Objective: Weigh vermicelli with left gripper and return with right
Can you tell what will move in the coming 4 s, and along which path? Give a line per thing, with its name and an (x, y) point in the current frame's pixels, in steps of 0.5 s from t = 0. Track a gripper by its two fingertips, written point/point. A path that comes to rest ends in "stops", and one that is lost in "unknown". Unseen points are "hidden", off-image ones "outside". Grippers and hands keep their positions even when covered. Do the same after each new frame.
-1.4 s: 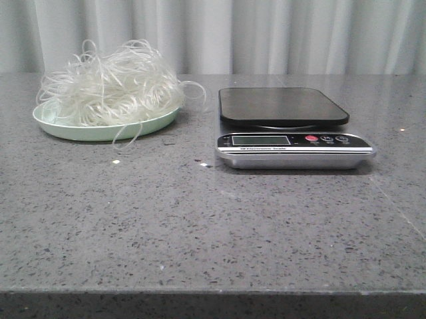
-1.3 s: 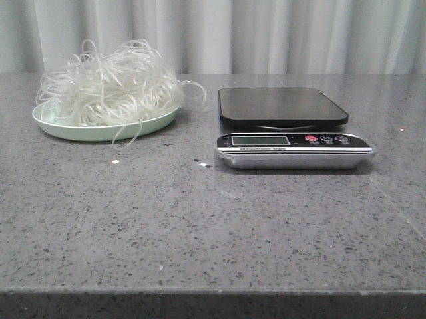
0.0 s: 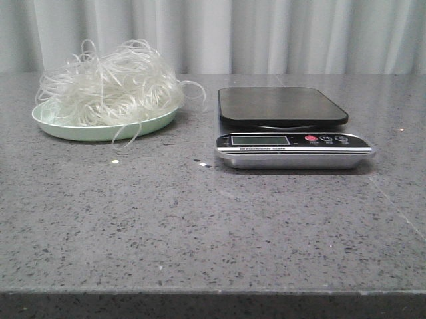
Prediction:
white vermicelli bundle: (112, 88) (112, 88) (112, 88) (112, 88) (112, 88) (112, 88) (114, 89) (109, 77) (106, 70)
left gripper: outside outside outside outside (95, 35)/(47, 37) (120, 89)/(78, 87) (118, 92)/(105, 91) (111, 68)/(99, 67) (106, 53)/(96, 52)

